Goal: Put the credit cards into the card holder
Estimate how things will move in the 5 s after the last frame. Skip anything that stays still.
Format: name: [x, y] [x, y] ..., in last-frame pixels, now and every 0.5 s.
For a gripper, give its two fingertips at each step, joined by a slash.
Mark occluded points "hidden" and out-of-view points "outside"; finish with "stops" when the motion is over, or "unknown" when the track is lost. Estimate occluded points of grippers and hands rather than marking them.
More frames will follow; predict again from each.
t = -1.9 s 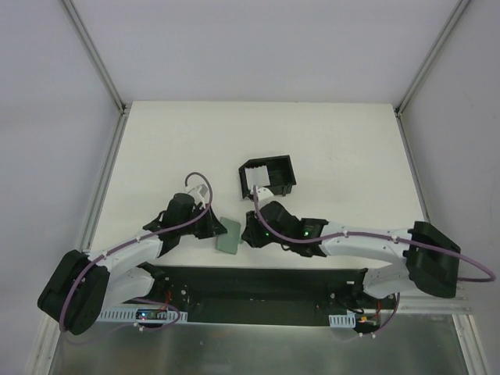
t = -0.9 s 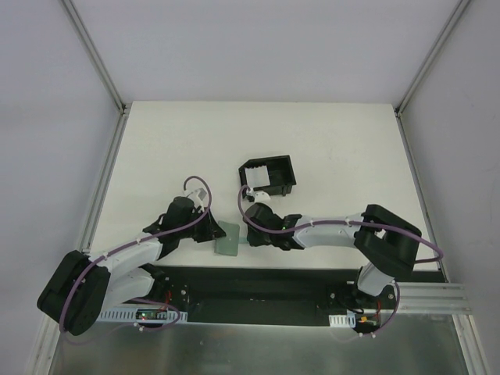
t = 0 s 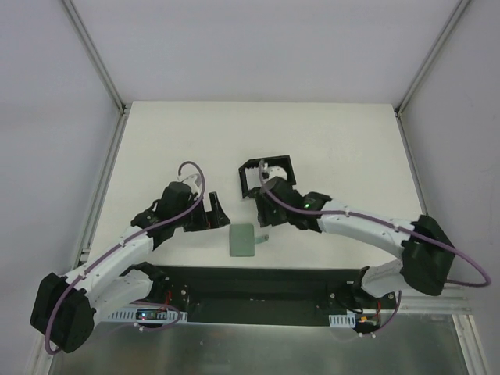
white credit card with black stripe: hidden [268, 175] [268, 175] [268, 175] [269, 173] [269, 173] [269, 172] [271, 169] [274, 165] [281, 164] [264, 215]
robot's left gripper: [207, 223]/[229, 220] [211, 189]/[235, 185] [223, 188]/[240, 181] [232, 191]/[241, 187] [239, 193]/[246, 189] [240, 193]/[247, 190] [241, 193]/[247, 190] [241, 194]/[247, 190] [239, 194]/[248, 189] [229, 196]/[242, 190] [214, 213]/[228, 210]
robot's right gripper: [260, 218]/[273, 214] [266, 159]/[285, 159] [260, 170]/[279, 171] [253, 173]/[273, 175] [251, 171]/[269, 174] [254, 170]/[268, 173] [260, 170]/[268, 171] [265, 169]/[267, 170] [273, 161]/[273, 161] [287, 153]/[287, 153] [266, 212]/[266, 212]

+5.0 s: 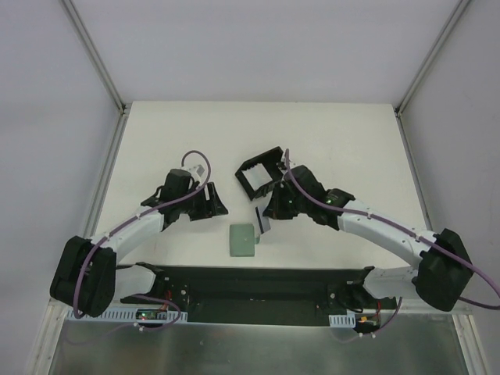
white credit card with black stripe: [263, 218] [256, 229] [260, 233] [255, 236] [255, 237] [255, 236] [255, 232] [249, 232] [246, 233] stops
robot's left gripper: [213, 214]/[227, 210] [208, 226]/[225, 224] [208, 228]/[225, 226] [208, 232]/[224, 230] [219, 235]/[220, 235] [228, 243]/[228, 243] [231, 236]/[232, 236] [237, 224]/[237, 224] [230, 223]/[237, 222] [231, 222]/[245, 221] [230, 229]/[246, 228]
robot's right gripper: [264, 213]/[264, 213] [257, 223]/[257, 223] [260, 228]/[260, 228] [256, 230]/[256, 230] [255, 232]/[255, 232] [254, 232]/[254, 232] [254, 228]/[254, 228] [245, 229]/[245, 229] [241, 234]/[241, 234] stops

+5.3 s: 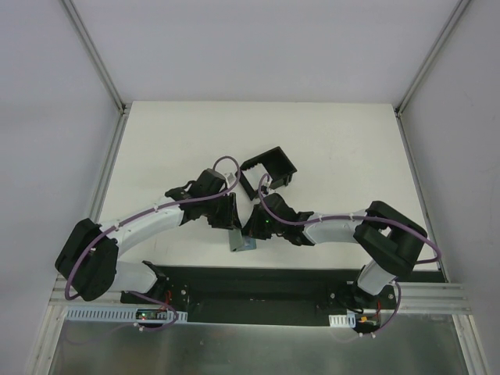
white credit card with black stripe: [243, 233] [242, 234] [240, 234] [239, 234] [238, 234] [244, 231] [255, 228] [261, 229] [262, 233] [253, 231] [244, 231]
robot's left gripper: [234, 227]/[241, 226] [230, 228]/[233, 228] [219, 235]/[223, 235] [215, 232]/[221, 232] [218, 228]/[220, 228] [216, 234]/[217, 234] [217, 233]/[218, 233] stops
robot's right gripper: [240, 233]/[240, 233] [241, 233]/[241, 233] [240, 232]/[240, 232] [239, 232]/[239, 232] [238, 232]/[238, 232] [243, 228]/[243, 228] [258, 224]/[258, 224] [263, 224]/[263, 224] [264, 229]/[264, 229] [256, 229]/[256, 229] [240, 227]/[240, 227]

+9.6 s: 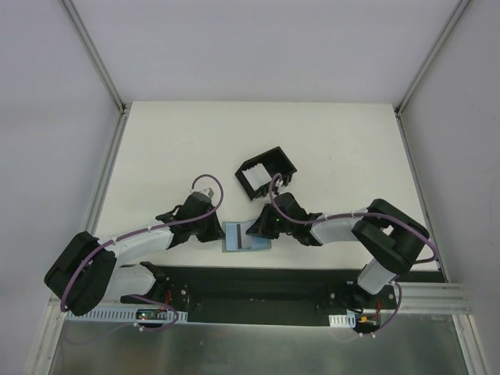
green card holder: [247, 236] [247, 236] [247, 236] [246, 236] [248, 230] [249, 226] [248, 226] [248, 226] [247, 226] [244, 225] [242, 224]
white credit card with black stripe: [245, 236] [241, 236] [236, 236] [235, 236] [237, 230] [238, 225] [237, 226] [237, 226] [236, 226] [233, 225] [231, 224]
robot's left gripper: [224, 235]/[224, 235] [224, 235]/[224, 235] [224, 235]/[224, 235] [224, 235]/[224, 235] [224, 234]/[224, 234] [227, 224]/[227, 224] [226, 225]/[226, 225] [226, 225]/[226, 225] [226, 225]/[226, 225] [222, 223]/[222, 223] [219, 222]/[220, 222]
robot's right gripper: [247, 232]/[247, 232] [244, 229]/[251, 231] [235, 233]/[243, 234] [233, 231]/[241, 231] [258, 168]/[275, 169] [253, 173]/[270, 173] [252, 178]/[270, 177] [252, 180]/[270, 179] [251, 178]/[270, 177] stops

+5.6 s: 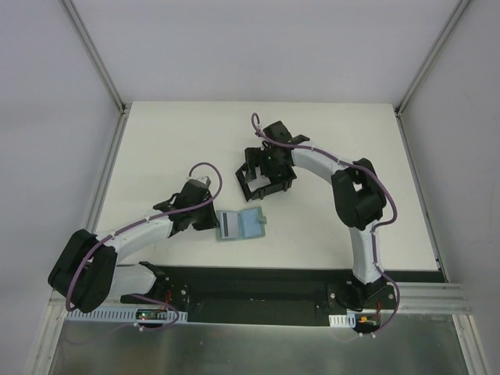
black card tray: [266, 177] [266, 177] [266, 177] [265, 177] [264, 177] [263, 179] [259, 180] [255, 181] stops
white credit card with black stripe: [266, 176] [266, 176] [266, 176] [266, 176] [265, 176] [264, 177] [260, 178] [260, 177] [263, 176] [272, 183] [277, 187]
robot's right gripper: [247, 181]/[267, 179] [247, 178]/[267, 176] [248, 178]/[267, 176] [247, 179]/[267, 178] [247, 182]/[266, 181] [249, 180]/[265, 179] [255, 181]/[260, 181] [258, 179]/[259, 179] [262, 175]/[262, 175] [273, 166]/[273, 166] [284, 212]/[284, 212]

